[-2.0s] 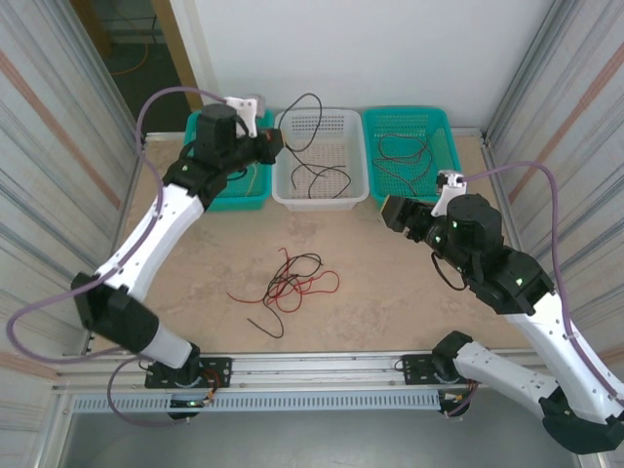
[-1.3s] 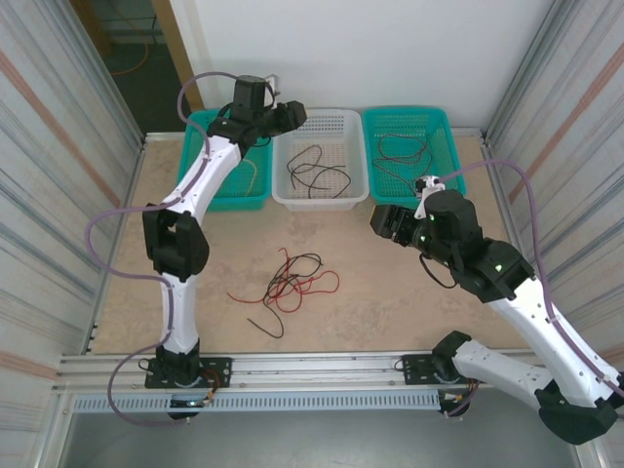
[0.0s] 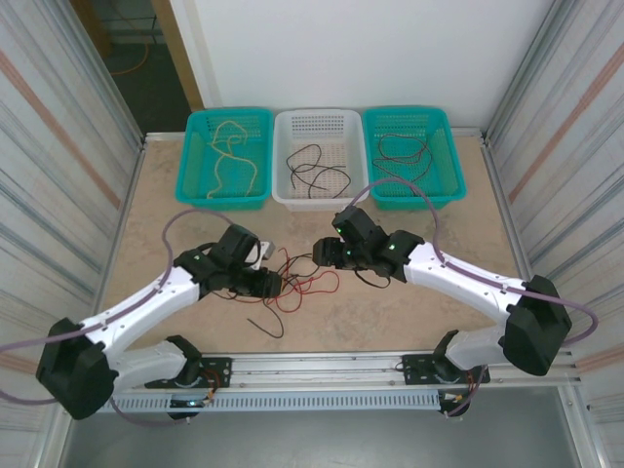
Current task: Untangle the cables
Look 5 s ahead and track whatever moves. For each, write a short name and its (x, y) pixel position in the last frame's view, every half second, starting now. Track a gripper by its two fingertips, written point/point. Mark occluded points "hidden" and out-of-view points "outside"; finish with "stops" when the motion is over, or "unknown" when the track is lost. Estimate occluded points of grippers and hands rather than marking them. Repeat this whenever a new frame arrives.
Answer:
black cable: (292, 277) (292, 277) (293, 258) (295, 239) (295, 229) (292, 230) (284, 196) (281, 200) (300, 197) (315, 167) (317, 144)
red cable: (276, 283) (276, 283) (283, 275) (290, 268) (296, 264) stops
robot's left gripper: (270, 288)/(280, 289) (263, 286)/(274, 286) (271, 276)/(272, 276) (278, 224)/(279, 224) (284, 211)/(285, 211) (275, 202)/(275, 203) (250, 183)/(250, 184) (247, 180)/(248, 180) (274, 173)/(275, 173) (290, 145)/(291, 146) (295, 96)/(295, 96)
robot's right gripper: (317, 254)/(336, 255) (319, 254)/(338, 255) (321, 250)/(340, 252) (308, 248)/(329, 249) (310, 228)/(330, 230) (321, 239)/(329, 240) (332, 269)/(340, 271) (326, 249)/(345, 250) (342, 223)/(365, 223) (346, 224)/(371, 224) (347, 226)/(371, 228)

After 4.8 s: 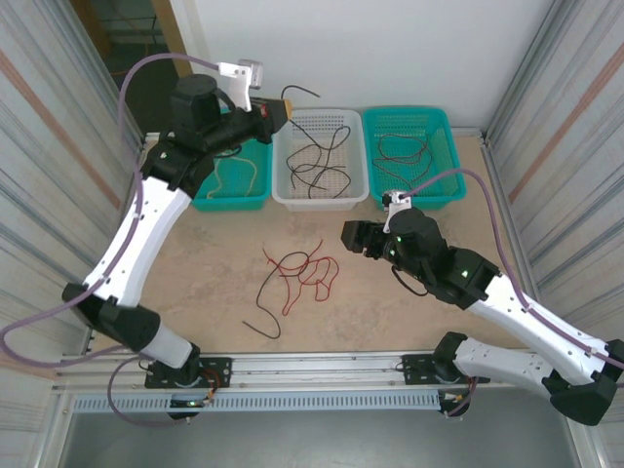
black cable: (317, 134) (318, 159) (319, 169) stops
red cable: (296, 266) (296, 266) (296, 266) (296, 266) (296, 266) (296, 266) (296, 258) (300, 220) (302, 194) (301, 185) (327, 172)
robot's left gripper: (289, 105)/(290, 105) (299, 115)/(313, 113) (270, 137)/(286, 136) (253, 232)/(265, 232) (249, 238)/(261, 237) (245, 238)/(257, 237) (245, 238)/(257, 238) (258, 227)/(270, 229) (281, 228)/(293, 234) (300, 232)/(306, 236) (306, 239)/(307, 239)
robot's right gripper: (346, 225)/(370, 226) (352, 232)/(376, 233) (338, 252)/(360, 254) (305, 275)/(321, 275) (288, 274)/(300, 273) (292, 278)/(301, 277) (301, 274)/(301, 274) (305, 219)/(305, 219) (302, 196)/(302, 196) (301, 184)/(302, 184) (333, 148)/(334, 148)

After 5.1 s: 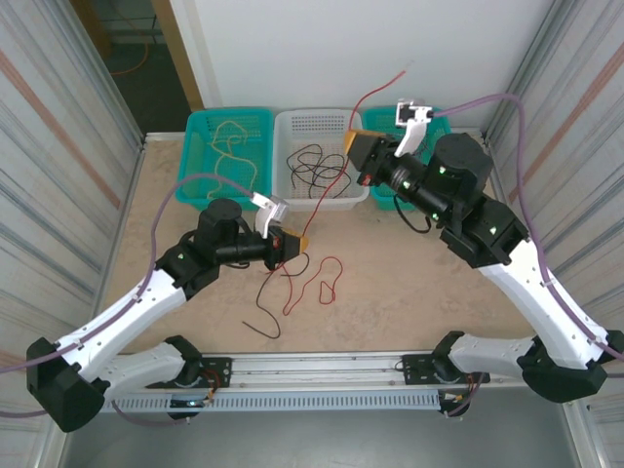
black cable: (275, 293) (275, 293) (275, 293) (275, 293) (275, 293) (275, 293) (275, 293) (275, 293) (281, 290) (288, 276) (292, 249)
red cable: (338, 168) (353, 149) (407, 97) (410, 138) (403, 168) stops
red cable: (312, 284) (312, 284) (312, 284) (312, 284) (312, 284) (312, 284) (312, 284) (320, 286) (329, 263) (334, 231) (324, 205)
robot's left gripper: (307, 242)/(308, 243) (307, 240)/(310, 243) (272, 240)/(288, 252) (258, 242)/(277, 251) (261, 254)/(280, 262) (276, 276)/(292, 281) (289, 296)/(303, 301) (303, 300)/(308, 303) (307, 295)/(308, 295) (315, 244)/(316, 244) (302, 227)/(302, 227)
robot's right gripper: (350, 134)/(350, 134) (362, 116)/(362, 116) (404, 70)/(404, 71) (414, 94)/(414, 94) (416, 106)/(430, 114) (377, 152)/(396, 156) (364, 236)/(384, 237) (365, 234)/(385, 237) (366, 233)/(386, 236) (356, 231)/(374, 233) (353, 224)/(372, 226)

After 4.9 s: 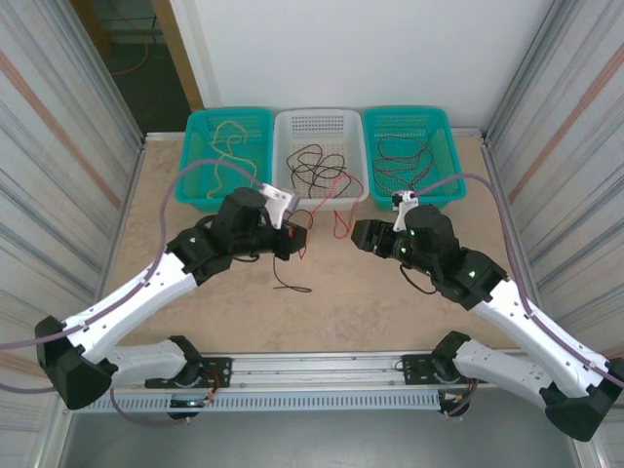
black cable: (291, 251) (294, 245) (298, 236) (295, 236) (297, 236) (299, 239) (302, 248) (316, 250) (327, 247) stops
red cable: (329, 214) (310, 180) (306, 163) (304, 157) (306, 154) (307, 155) (306, 151) (288, 138) (298, 173) (297, 174) (302, 176)
robot's left gripper: (309, 234)/(310, 234) (300, 210)/(300, 210) (301, 193)/(301, 193) (296, 192)/(296, 192) (294, 187)/(294, 187) (296, 190)/(296, 190) (295, 187)/(295, 187) (276, 170)/(276, 170) (281, 203)/(282, 203) (282, 204)/(282, 204) (286, 209)/(287, 209)
robot's right gripper: (354, 226)/(372, 228) (340, 233)/(357, 236) (295, 254)/(313, 256) (282, 248)/(298, 248) (289, 248)/(311, 244) (296, 237)/(311, 235) (299, 256)/(300, 256) (303, 265)/(321, 264) (327, 199)/(346, 198) (314, 201)/(327, 198) (302, 193)/(319, 189)

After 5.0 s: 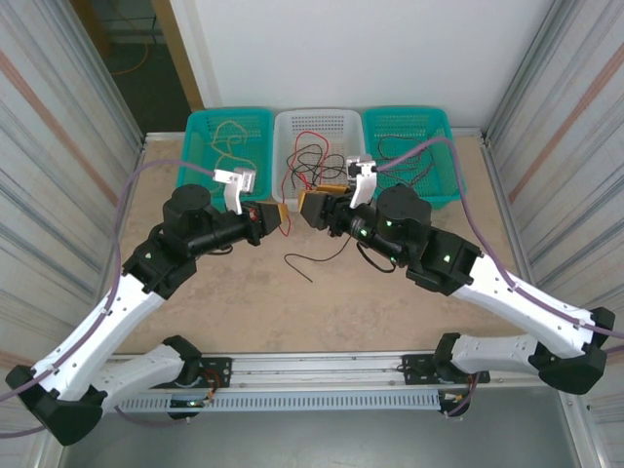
red cable: (302, 176) (304, 178) (298, 182) (291, 187) (284, 192) (310, 165) (382, 168) (402, 141) (401, 143) stops
robot's left gripper: (286, 209)/(287, 209) (286, 211)/(287, 211) (286, 207)/(287, 207) (237, 153)/(238, 152) (204, 138)/(205, 138) (257, 124)/(257, 124) (354, 104)/(354, 104) (382, 79)/(382, 79) (386, 117)/(404, 120) (345, 116)/(367, 126) (255, 217)/(278, 223)
robot's right gripper: (303, 193)/(319, 189) (306, 193)/(314, 192) (306, 196)/(307, 196) (312, 265)/(313, 265) (360, 260)/(360, 260) (371, 218)/(397, 222) (441, 207)/(466, 220) (463, 222)/(487, 236) (457, 226)/(483, 238) (431, 222)/(457, 232) (383, 237)/(408, 242)

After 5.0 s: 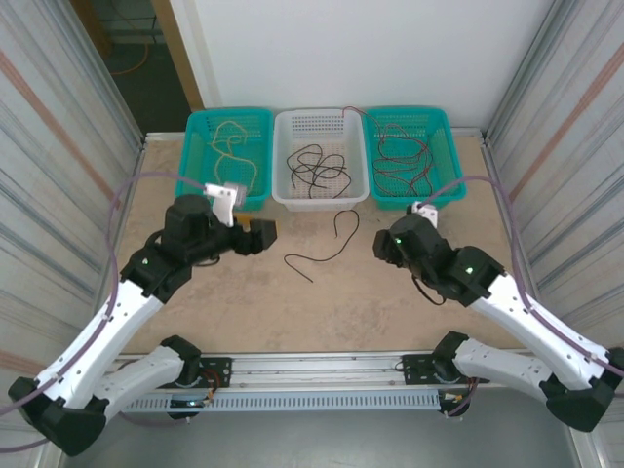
black cable: (327, 247) (327, 247) (327, 247) (321, 244) (315, 241) (299, 240) (255, 243) (263, 231) (246, 216) stops
robot's left gripper: (255, 219)/(278, 225) (270, 288)/(289, 285) (283, 282)/(297, 279) (288, 273)/(298, 270) (291, 266)/(292, 266) (274, 242)/(275, 242) (244, 234)/(245, 234) (241, 224)/(242, 224) (235, 210)/(235, 210) stops
robot's right gripper: (382, 238)/(407, 242) (354, 243)/(378, 245) (359, 238)/(384, 240) (365, 237)/(388, 240) (365, 238)/(386, 240) (355, 227)/(380, 229) (308, 209)/(333, 209) (275, 219)/(300, 219) (259, 235)/(284, 230) (250, 234)/(274, 226) (238, 232)/(258, 224)

